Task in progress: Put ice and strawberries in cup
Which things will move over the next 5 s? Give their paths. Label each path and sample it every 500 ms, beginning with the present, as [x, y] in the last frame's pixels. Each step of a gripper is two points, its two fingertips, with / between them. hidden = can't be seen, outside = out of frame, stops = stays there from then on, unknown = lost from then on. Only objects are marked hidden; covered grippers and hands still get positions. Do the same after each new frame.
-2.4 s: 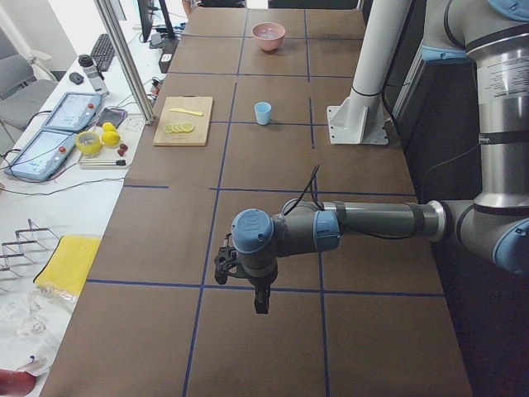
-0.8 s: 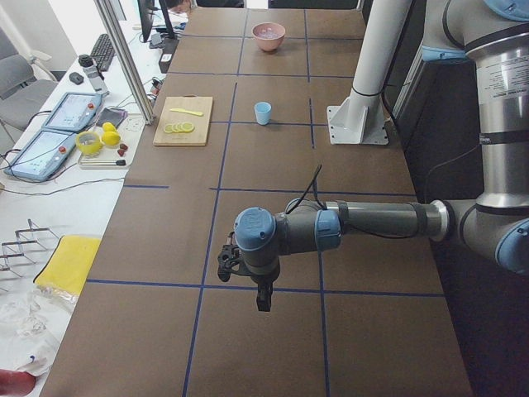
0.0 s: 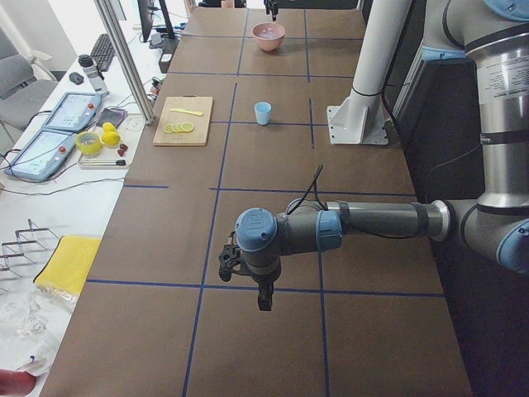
robot's right gripper: [272, 25]/[266, 19] [272, 28]/[267, 22] [271, 32]/[266, 26] [271, 34]/[266, 29] [271, 35]/[266, 30] [270, 36]/[266, 32] [270, 36]/[266, 33] [269, 36]/[267, 34] [267, 34]/[266, 32] [269, 27]/[267, 26] [268, 26]/[267, 25]

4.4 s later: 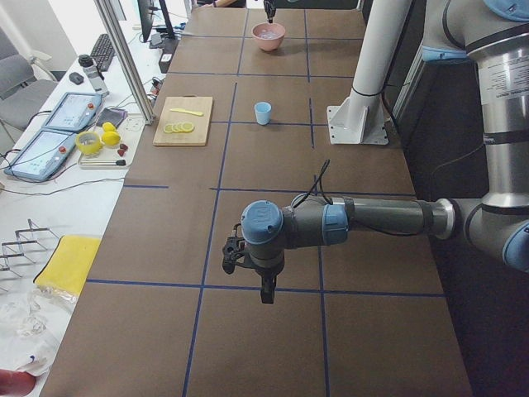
clear ice cube: [271, 22] [271, 32] [270, 41] [269, 60] [267, 88] [265, 96] [264, 99] hidden hidden hidden hidden
robot's right gripper: [269, 27]/[267, 26] [268, 26]/[267, 24] [268, 38]/[268, 37] [271, 66]/[272, 65] [266, 92]/[267, 91] [263, 102]/[264, 100] [263, 103]/[265, 100] [262, 104]/[266, 99] [262, 104]/[266, 100] [262, 98]/[266, 93] [268, 68]/[270, 64]

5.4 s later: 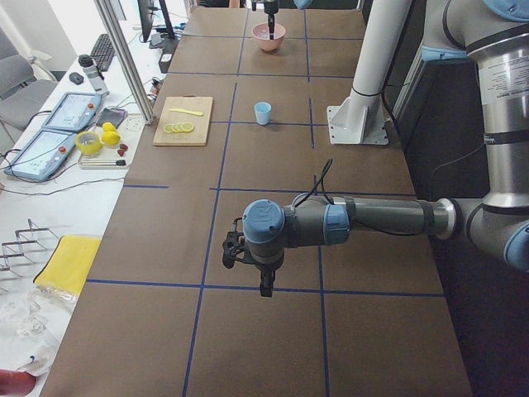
clear ice cube: [269, 36] [269, 36] [269, 36] [269, 36] [269, 36] [270, 36] [271, 35] [272, 34] [268, 56] [264, 85] [262, 100]
robot's right gripper: [270, 43]/[269, 39] [270, 34]/[270, 27] [270, 36]/[270, 29] [267, 39]/[267, 32] [268, 42]/[268, 34] [269, 42]/[269, 38] [270, 38]/[270, 37] [270, 36]/[270, 34] [270, 63]/[271, 62] [263, 91]/[265, 89] [260, 105]/[261, 103]

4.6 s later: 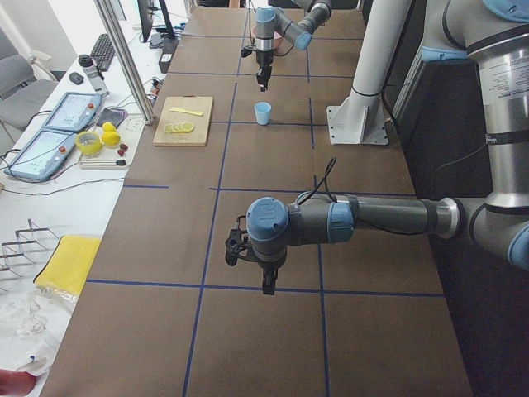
clear ice cube: [263, 90] [261, 102] hidden hidden hidden hidden hidden hidden hidden hidden hidden
robot's right gripper: [262, 94]/[263, 93] [260, 106]/[262, 104] [260, 108]/[263, 104] [259, 108]/[263, 103] [259, 89]/[264, 84] [265, 56]/[268, 50] [266, 35]/[265, 28] [264, 32]/[264, 24] [260, 36]/[262, 28] [259, 39]/[261, 32] [261, 39]/[263, 33]

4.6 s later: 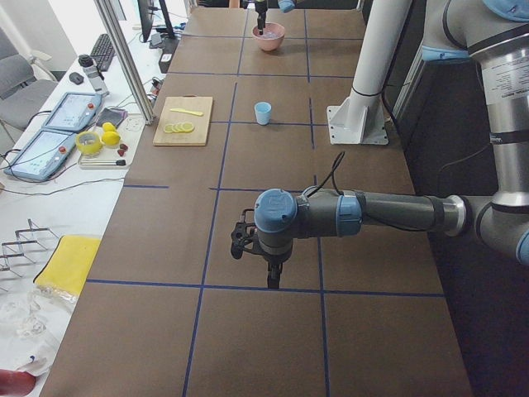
clear ice cube: [264, 35] [264, 35] [264, 35] [264, 36] [264, 40] [265, 44] [265, 56] [264, 81] [263, 101] [262, 104] hidden
robot's right gripper: [260, 39]/[262, 32] [261, 39]/[263, 33] [262, 39]/[263, 35] [262, 38]/[263, 37] [264, 30]/[265, 29] [263, 34]/[264, 32] [264, 68]/[266, 67] [260, 98]/[263, 96] [261, 104]/[264, 102] stops

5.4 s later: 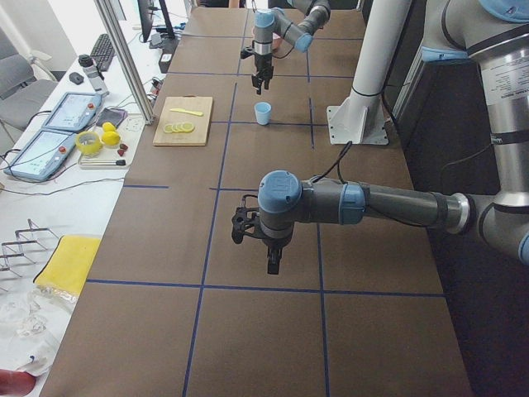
robot's left gripper: [273, 268]/[277, 238] [268, 246]/[274, 220] [256, 224]/[263, 203] [245, 225]/[250, 206] [244, 233]/[248, 213] [249, 237]/[253, 217] [254, 236]/[258, 218] [255, 233]/[258, 222] [256, 213]/[257, 206] [258, 155]/[258, 148] [269, 111]/[268, 105]
robot's right gripper: [258, 96]/[264, 92] [263, 65]/[270, 60] [265, 45]/[269, 38] [268, 32]/[270, 25] [269, 30]/[271, 23] [269, 30]/[271, 23] [269, 30]/[271, 23] [270, 30]/[271, 23] [269, 30]/[271, 23] [269, 27]/[271, 21] [270, 24]/[272, 18]

